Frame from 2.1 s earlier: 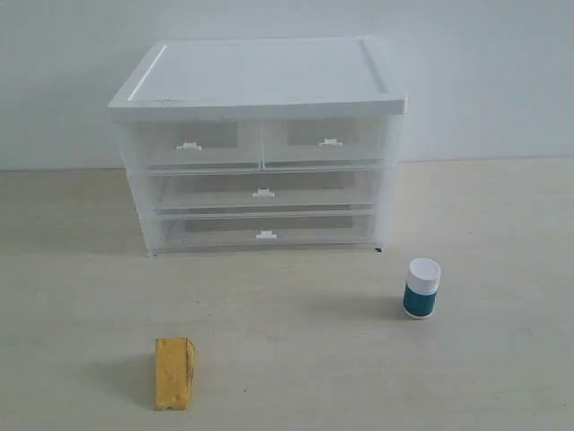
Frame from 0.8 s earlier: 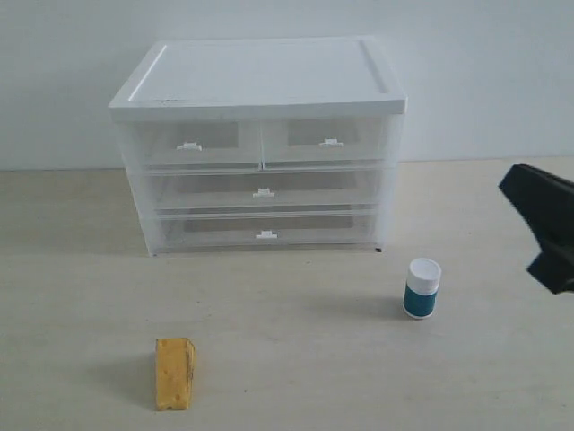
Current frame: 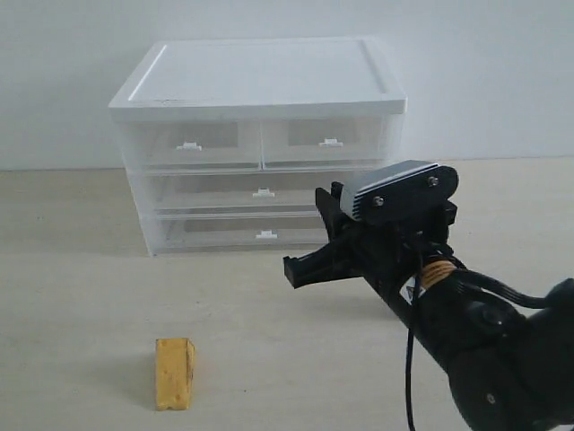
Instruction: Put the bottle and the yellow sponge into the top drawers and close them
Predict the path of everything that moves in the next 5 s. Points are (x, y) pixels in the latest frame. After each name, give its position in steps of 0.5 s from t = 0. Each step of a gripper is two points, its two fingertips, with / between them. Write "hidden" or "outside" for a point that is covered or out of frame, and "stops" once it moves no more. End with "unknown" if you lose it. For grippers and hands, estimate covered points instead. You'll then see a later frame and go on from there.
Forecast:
small clear plastic drawer: (325, 139) (325, 139) (325, 139) (325, 139) (325, 139) (325, 139) (325, 139) (325, 139) (325, 139) (325, 139) (330, 153)
robot's right gripper: (324, 169)/(340, 165) (308, 157)/(355, 152) (302, 123)/(349, 119) (324, 120)/(371, 119) (321, 115)/(368, 113) (316, 123)/(360, 121) (325, 124)/(358, 122) (322, 122)/(356, 120) (320, 118)/(353, 115) (327, 121)/(351, 119) (324, 149)/(350, 146)

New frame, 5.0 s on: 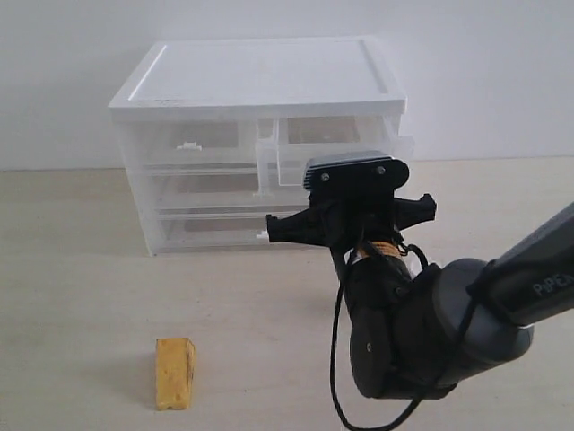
small clear plastic drawer: (330, 153) (334, 170) (333, 182) (331, 192) (335, 196) (341, 197) (350, 198) stops
robot's right gripper: (324, 149)/(350, 146) (328, 180)/(355, 176) (316, 206)/(344, 202) (317, 234)/(346, 230) (325, 238)/(353, 234) (321, 230)/(367, 226) (307, 227)/(375, 216) (466, 125)/(469, 124) (528, 93)/(530, 93) (489, 141)/(490, 141) (501, 194)/(501, 194)

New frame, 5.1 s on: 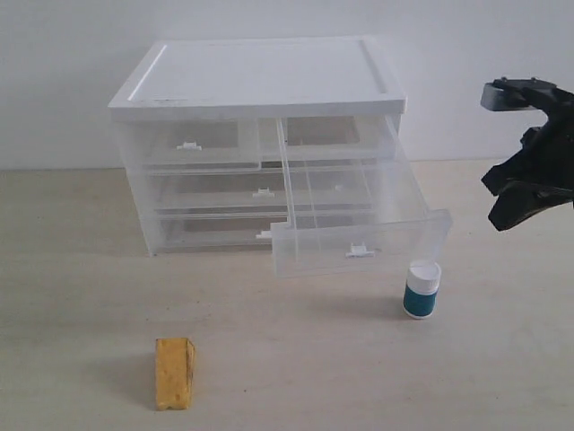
white and teal bottle: (422, 288) (422, 288) (422, 288) (422, 288) (422, 288) (422, 288) (422, 286) (426, 273) (457, 227) (475, 114) (432, 133)
robot's right gripper: (495, 198)/(495, 198) (475, 222)/(499, 208) (478, 277)/(497, 244) (450, 272)/(464, 236) (434, 261)/(448, 226) (417, 273)/(429, 236) (422, 258)/(429, 239) (426, 253)/(433, 233) (454, 210)/(463, 187) (496, 105)/(518, 82) (408, 120)/(426, 126)

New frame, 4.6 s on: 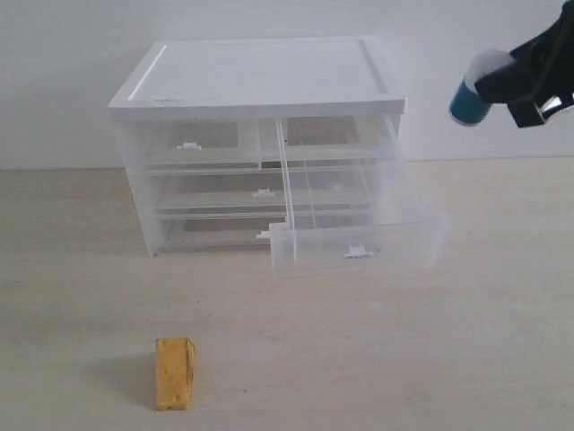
white and teal bottle: (478, 88) (420, 145) (362, 201) (338, 224) (337, 225) (339, 226) (363, 230) (378, 232) hidden hidden hidden
small clear plastic drawer: (352, 198) (352, 198) (352, 198) (352, 198) (352, 198) (352, 198) (352, 198) (352, 198) (344, 194) (336, 190) (334, 189)
robot's right gripper: (491, 64)/(516, 43) (388, 138)/(406, 148) (350, 130)/(372, 142) (351, 117)/(381, 131) (344, 164)/(345, 164) (315, 203)/(316, 203) (358, 175)/(359, 175) (380, 227)/(380, 226) (346, 242)/(346, 241) (341, 210)/(341, 209) (354, 199)/(354, 199)

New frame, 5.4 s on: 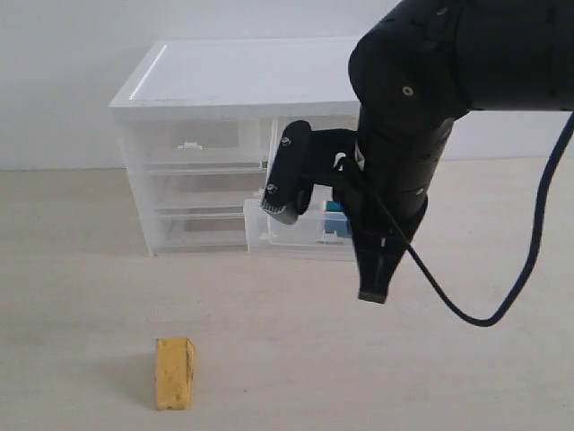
white and teal bottle: (353, 218) (364, 208) (375, 197) hidden hidden hidden (354, 171) (364, 171) (361, 162) hidden (349, 134)
small clear plastic drawer: (333, 188) (341, 183) (349, 178) (348, 175) (337, 166) (330, 161) (334, 161) (340, 161) (337, 156) (328, 143) (325, 139)
robot's right gripper: (374, 222)/(374, 221) (410, 206)/(410, 206) (399, 130)/(399, 129) (358, 202)/(359, 194) (344, 161)/(345, 160) (352, 158)/(352, 157) (381, 121)/(381, 120) (362, 140)/(366, 125) (353, 158)/(353, 157) (351, 125)/(352, 125) (349, 126)/(349, 126)

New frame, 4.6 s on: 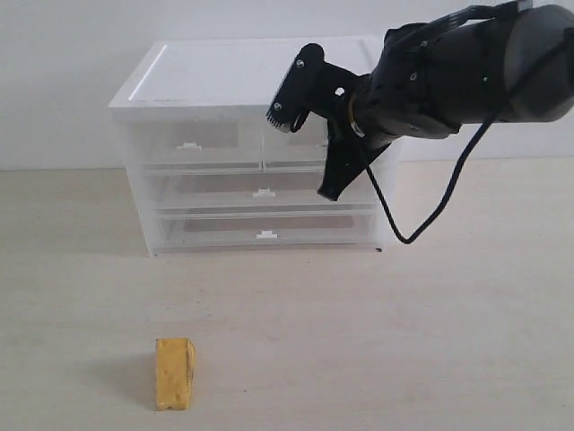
robot's left gripper: outside outside outside outside outside outside outside (3, 79)/(5, 78) (146, 159)/(147, 157) (162, 138)/(158, 109) (184, 123)/(179, 95)
robot's right gripper: (350, 115)/(350, 115) (362, 127)/(363, 127) (468, 128)/(468, 128) (546, 151)/(547, 151) outside outside outside stops

